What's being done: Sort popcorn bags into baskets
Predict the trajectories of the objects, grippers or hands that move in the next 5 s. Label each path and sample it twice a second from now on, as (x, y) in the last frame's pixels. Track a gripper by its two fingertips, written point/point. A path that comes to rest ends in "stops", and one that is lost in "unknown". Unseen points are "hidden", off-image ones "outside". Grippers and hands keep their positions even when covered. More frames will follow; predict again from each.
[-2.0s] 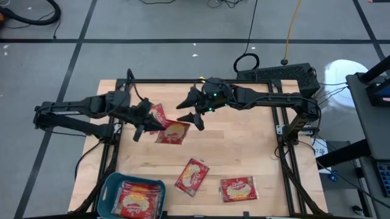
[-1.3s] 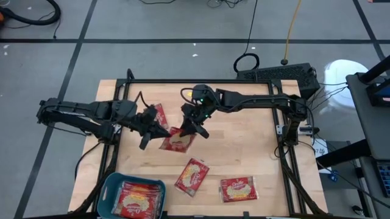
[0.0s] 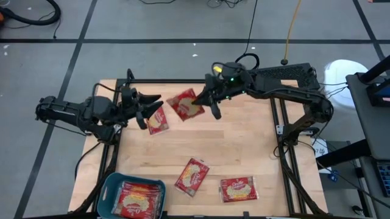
red popcorn bag: (186, 104) (182, 100) (186, 115) (193, 130) (193, 134) (191, 134) (190, 135) (190, 136) (186, 134) (177, 127) (156, 151)
robot's left gripper: (162, 96)/(164, 102) (173, 99)/(179, 108) (169, 101)/(172, 109) (170, 108)/(173, 120) (182, 133)/(178, 145) (186, 142)/(181, 152) (186, 134)/(182, 143) (184, 138)/(183, 139) (181, 134)/(180, 134) (175, 129)/(174, 130) (153, 144)/(153, 145)
robot's right gripper: (191, 103)/(191, 103) (189, 98)/(189, 98) (190, 107)/(190, 107) (197, 126)/(197, 126) (198, 137)/(198, 137) (193, 133)/(193, 133) (193, 130)/(193, 130) (193, 131)/(193, 132) (191, 122)/(191, 126) (194, 112)/(192, 116) (204, 115)/(205, 116)

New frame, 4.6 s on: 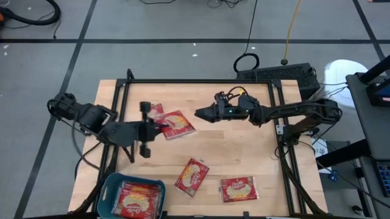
red popcorn bag: (175, 125) (149, 161) (134, 185) (131, 194) (131, 198) (132, 203) stops
robot's left gripper: (169, 128)/(169, 129) (146, 159)/(146, 160) (128, 188)/(127, 189) (127, 200)/(127, 201) (128, 203)/(128, 205) (125, 216)/outside (127, 215)/outside (146, 188)/(146, 194) (164, 163)/(164, 165) (171, 157)/(171, 158) (177, 156)/(177, 157)
robot's right gripper: (196, 111)/(194, 114) (206, 117)/(207, 118) (207, 127)/(209, 127) (209, 136)/(209, 133) (211, 147)/(211, 143) (211, 148)/(211, 145) (211, 147)/(211, 144) (213, 155)/(214, 152) (222, 163)/(225, 159) (234, 182)/(239, 174) (237, 183)/(237, 172)

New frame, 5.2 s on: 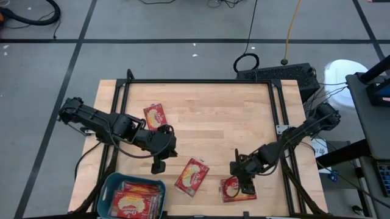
red popcorn bag: (238, 189) (238, 189) (238, 189) (232, 187) (226, 178) (223, 173) (223, 173) (223, 173) (222, 172) (218, 171) (211, 161)
robot's left gripper: (177, 155)/(177, 157) (177, 155)/(177, 156) (177, 155)/(177, 156) (177, 151)/(177, 152) (179, 140)/(179, 141) (189, 140)/(192, 146) (189, 138)/(193, 143) (191, 141)/(195, 145) (191, 138)/(195, 142) (191, 132)/(195, 135) (201, 134)/(206, 138)
robot's right gripper: (238, 187)/(238, 177) (242, 183)/(241, 174) (243, 182)/(242, 177) (238, 177)/(238, 177) (228, 165)/(228, 165) (223, 152)/(223, 152) (223, 153)/(223, 152) (232, 163)/(229, 156) (233, 160)/(232, 158) (222, 155)/(222, 155) (210, 145)/(210, 145)

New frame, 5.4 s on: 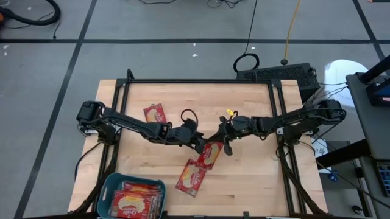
red popcorn bag: (210, 156) (210, 156) (210, 156) (209, 153) (209, 150) (208, 143) (206, 129) (205, 120) (203, 122) stops
robot's left gripper: (204, 135)/(210, 141) (208, 140)/(214, 145) (201, 143)/(208, 149) (202, 145)/(208, 151) (206, 147)/(208, 149) (208, 145)/(208, 145) (202, 121)/(202, 121) (203, 119)/(204, 119) (202, 120)/(202, 120) (202, 122)/(202, 122) (202, 124)/(202, 124)
robot's right gripper: (208, 140)/(208, 140) (209, 140)/(209, 140) (209, 140)/(209, 140) (208, 140)/(208, 140) (207, 137)/(207, 137) (214, 122)/(214, 120) (222, 126)/(221, 126) (215, 128)/(213, 128) (218, 125)/(216, 127) stops

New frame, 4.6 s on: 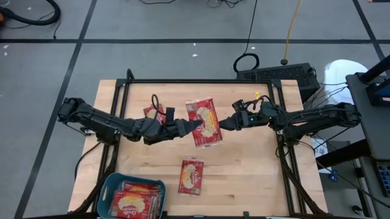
red popcorn bag: (204, 123) (204, 125) (203, 124) (203, 123) (203, 123) (204, 124) (206, 126) (205, 127) (205, 126) (207, 132) (202, 141)
robot's left gripper: (202, 122)/(202, 122) (201, 124)/(202, 124) (200, 128)/(200, 128) (201, 124)/(201, 124) (201, 121)/(201, 121) (188, 114)/(191, 119) (183, 116)/(186, 129) (193, 126)/(193, 143) (198, 128)/(197, 139) (201, 128)/(199, 135) (201, 132)/(201, 133)
robot's right gripper: (217, 123)/(214, 125) (217, 123)/(214, 126) (219, 122)/(215, 124) (215, 127)/(212, 129) (210, 128)/(210, 128) (214, 125)/(214, 125) (215, 128)/(215, 128) (215, 131)/(215, 131) (214, 128)/(214, 129) (216, 135)/(216, 135) (215, 134)/(215, 136)

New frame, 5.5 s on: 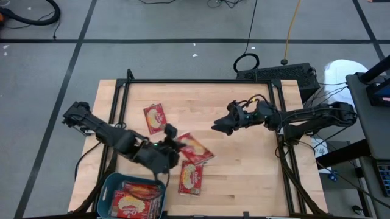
red popcorn bag: (194, 149) (146, 181) (120, 202) (118, 208) (131, 206) stops
robot's left gripper: (187, 145)/(187, 146) (149, 168)/(149, 169) (115, 195)/(115, 197) (114, 200)/(113, 201) (119, 205)/(119, 206) (122, 213)/outside (128, 208)/outside (149, 175)/(149, 180) (165, 156)/(166, 161) stops
robot's right gripper: (214, 123)/(212, 128) (211, 125)/(210, 127) (210, 126)/(210, 128) (210, 126)/(210, 129) (210, 130)/(211, 133) (210, 133)/(211, 135) (211, 134)/(211, 136) (208, 151)/(213, 150) (198, 161)/(205, 159) (197, 161)/(203, 159) (195, 164)/(197, 163)

